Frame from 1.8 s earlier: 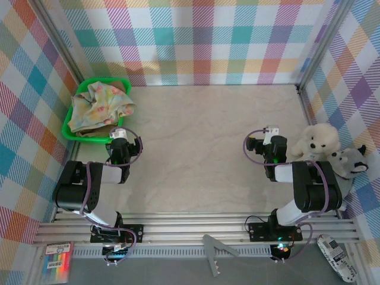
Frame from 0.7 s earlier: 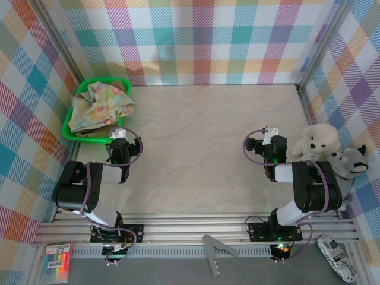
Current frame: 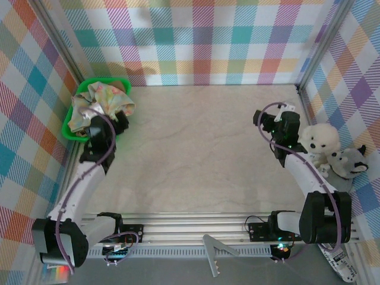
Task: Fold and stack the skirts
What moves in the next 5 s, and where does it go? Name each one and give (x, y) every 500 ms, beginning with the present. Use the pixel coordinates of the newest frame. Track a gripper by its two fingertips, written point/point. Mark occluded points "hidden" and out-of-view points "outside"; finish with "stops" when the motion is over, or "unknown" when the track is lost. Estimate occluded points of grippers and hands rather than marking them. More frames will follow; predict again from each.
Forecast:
pastel floral skirt: (100, 107) (100, 107) (100, 107) (103, 109) (137, 122) (171, 135) (192, 143) (190, 141) stops
robot's left gripper: (96, 123)/(118, 113) (98, 104)/(118, 94) (109, 111)/(116, 105) (115, 106)/(115, 106) (156, 92)/(156, 92) (216, 135)/(225, 133) (173, 126)/(192, 119) (145, 139)/(162, 129) (147, 141)/(163, 130) (146, 149)/(163, 138) (144, 151)/(161, 140)
robot's right gripper: (260, 112)/(280, 117) (262, 112)/(279, 121) (266, 120)/(284, 131) (268, 129)/(286, 140) (270, 129)/(285, 143) (261, 125)/(276, 137) (221, 142)/(237, 148) (181, 173)/(193, 163) (185, 174)/(192, 167) (215, 167)/(215, 167) (217, 155)/(217, 155)

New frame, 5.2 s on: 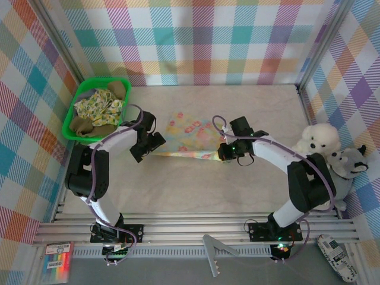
pastel floral skirt: (189, 139) (193, 138) (196, 137) (199, 135) (189, 109) (195, 109) (182, 135) (179, 147) (179, 147) (180, 146) (184, 143)
robot's left gripper: (144, 157)/(160, 145) (154, 158)/(166, 144) (160, 152)/(163, 149) (159, 114)/(159, 114) (151, 55)/(152, 55) (152, 78)/(153, 78) (149, 82)/(149, 82) (156, 100)/(174, 92) (152, 143)/(169, 133) (145, 160)/(162, 149) (152, 151)/(169, 140)
robot's right gripper: (219, 155)/(220, 155) (220, 158)/(220, 158) (219, 158)/(219, 158) (222, 133)/(222, 133) (229, 81)/(230, 81) (226, 98)/(227, 98) (227, 106)/(227, 106) (225, 112)/(241, 114) (199, 149)/(215, 153) (189, 155)/(205, 160) (199, 148)/(215, 155)

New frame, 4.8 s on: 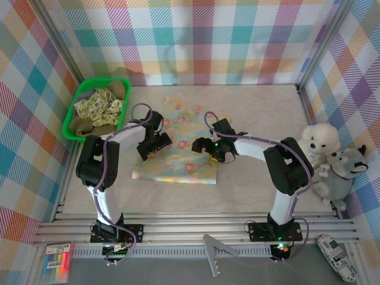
pastel floral skirt: (183, 144) (186, 142) (189, 141) (189, 141) (190, 141) (190, 140) (190, 140) (190, 140) (191, 141) (190, 139) (189, 137)
robot's left gripper: (150, 156)/(166, 146) (162, 146)/(178, 134) (163, 143)/(178, 131) (155, 148)/(170, 134) (151, 167)/(166, 154) (147, 156)/(163, 143) (133, 156)/(148, 140) (134, 158)/(148, 142) (134, 167)/(149, 152) (135, 178)/(149, 165) (142, 175)/(150, 167)
robot's right gripper: (195, 150)/(211, 157) (190, 148)/(205, 154) (192, 152)/(207, 159) (196, 149)/(212, 152) (197, 157)/(212, 160) (199, 169)/(211, 158) (211, 183)/(211, 172) (214, 183)/(214, 175) (215, 182)/(215, 180) (213, 174)/(213, 174) (211, 173)/(211, 173)

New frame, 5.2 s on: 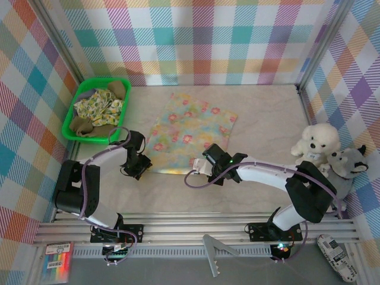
pastel floral skirt: (189, 137) (191, 138) (184, 140) (184, 135) (183, 131) (186, 137) (189, 143) (192, 149) (193, 153) stops
robot's left gripper: (143, 175)/(148, 169) (143, 168)/(143, 168) (134, 144)/(134, 144) (156, 98)/(156, 98) (165, 97)/(165, 97) (163, 110)/(180, 102) (166, 128)/(182, 119) (166, 155)/(183, 144) (153, 140)/(168, 138) (161, 137)/(168, 137) (161, 139)/(161, 139)
robot's right gripper: (210, 173)/(210, 173) (208, 178)/(208, 177) (205, 167)/(205, 167) (217, 133)/(217, 133) (219, 131)/(219, 131) (213, 125)/(228, 124) (200, 140)/(216, 145) (217, 147)/(234, 150) (227, 137)/(241, 141) (225, 141)/(234, 144) (231, 143)/(231, 143)

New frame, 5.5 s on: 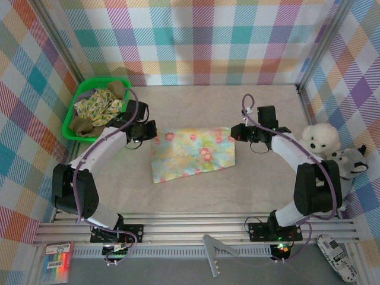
pastel floral skirt: (192, 153) (189, 148) (186, 144) (184, 141) (184, 141) (190, 141) (190, 141) (192, 140) (198, 140) stops
robot's left gripper: (152, 133)/(152, 133) (150, 128)/(150, 128) (146, 125)/(146, 125) (134, 132)/(151, 124) (162, 137)/(177, 126) (169, 129)/(186, 121) (176, 151)/(190, 137) (170, 158)/(185, 145) (178, 146)/(194, 137) (199, 146)/(203, 144) (200, 149)/(204, 148)
robot's right gripper: (230, 132)/(231, 132) (225, 122)/(225, 122) (223, 112)/(223, 112) (214, 115)/(226, 119) (203, 121)/(216, 128) (210, 130)/(224, 139) (205, 116)/(216, 126) (200, 112)/(210, 123) (221, 117)/(234, 129) (230, 145)/(241, 160) (225, 143)/(233, 157)

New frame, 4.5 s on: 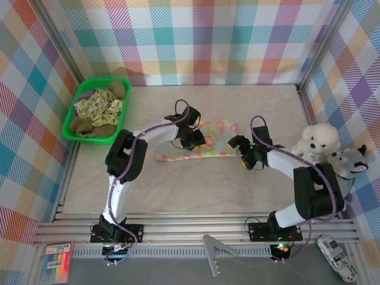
pastel floral skirt: (198, 140) (198, 139) (198, 139) (198, 140) (198, 143) (200, 144) (200, 144) (200, 144) (200, 144) (196, 144) (186, 144)
robot's left gripper: (199, 147)/(203, 145) (200, 149)/(204, 148) (200, 149)/(204, 148) (200, 150)/(204, 148) (165, 145)/(180, 135) (155, 150)/(167, 144) (156, 149)/(162, 147) (156, 149)/(163, 146) (163, 149)/(169, 147) (160, 149)/(162, 149) (160, 149)/(161, 149)
robot's right gripper: (230, 145)/(241, 160) (225, 142)/(233, 157) (228, 143)/(232, 151) (234, 149)/(234, 149) (234, 150)/(234, 151) (236, 152)/(237, 153) (236, 149)/(236, 149) (236, 150)/(236, 150) (236, 150)/(236, 150) (233, 143)/(233, 144) (191, 136)/(192, 136)

